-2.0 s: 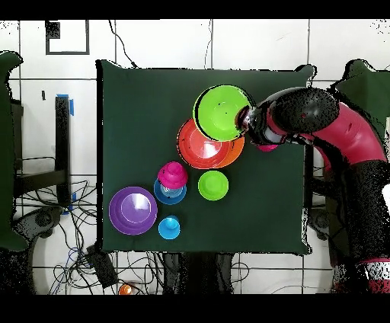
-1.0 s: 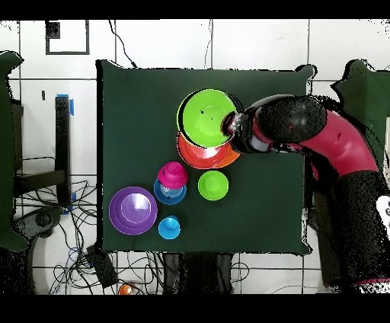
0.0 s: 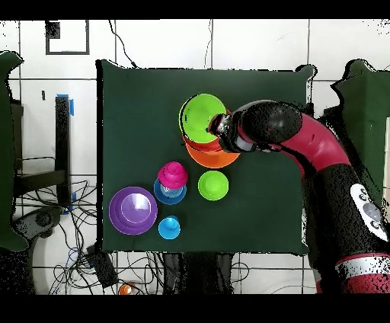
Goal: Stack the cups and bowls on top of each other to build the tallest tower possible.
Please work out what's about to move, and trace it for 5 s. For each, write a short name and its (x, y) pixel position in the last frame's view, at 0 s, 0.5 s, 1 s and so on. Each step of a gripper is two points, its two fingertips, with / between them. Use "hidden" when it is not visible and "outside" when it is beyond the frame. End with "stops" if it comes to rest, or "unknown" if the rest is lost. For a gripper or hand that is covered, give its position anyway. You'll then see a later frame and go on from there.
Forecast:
gripper: (213, 129)/(224, 135) (212, 129)/(223, 135) (212, 129)/(223, 135) (219, 142)/(231, 148) (260, 156)/(273, 165) (333, 139)/(344, 149) (340, 129)/(350, 139) (329, 122)/(338, 130) (325, 113)/(335, 122) (322, 110)/(330, 118) (321, 107)/(329, 115)

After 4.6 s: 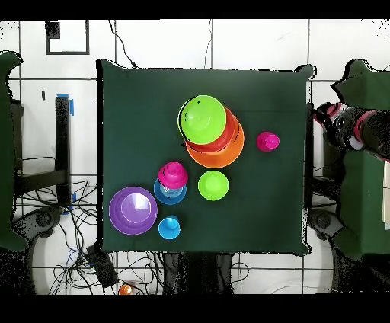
gripper: (321, 110)/(330, 118) (320, 104)/(328, 112) (310, 102)/(318, 110) (297, 101)/(305, 108) (273, 88)/(284, 93) (258, 84)/(270, 89) (246, 104)/(259, 110) (222, 134)/(235, 138) (175, 140)/(188, 144) (195, 147)/(207, 154) (286, 159)/(294, 171)

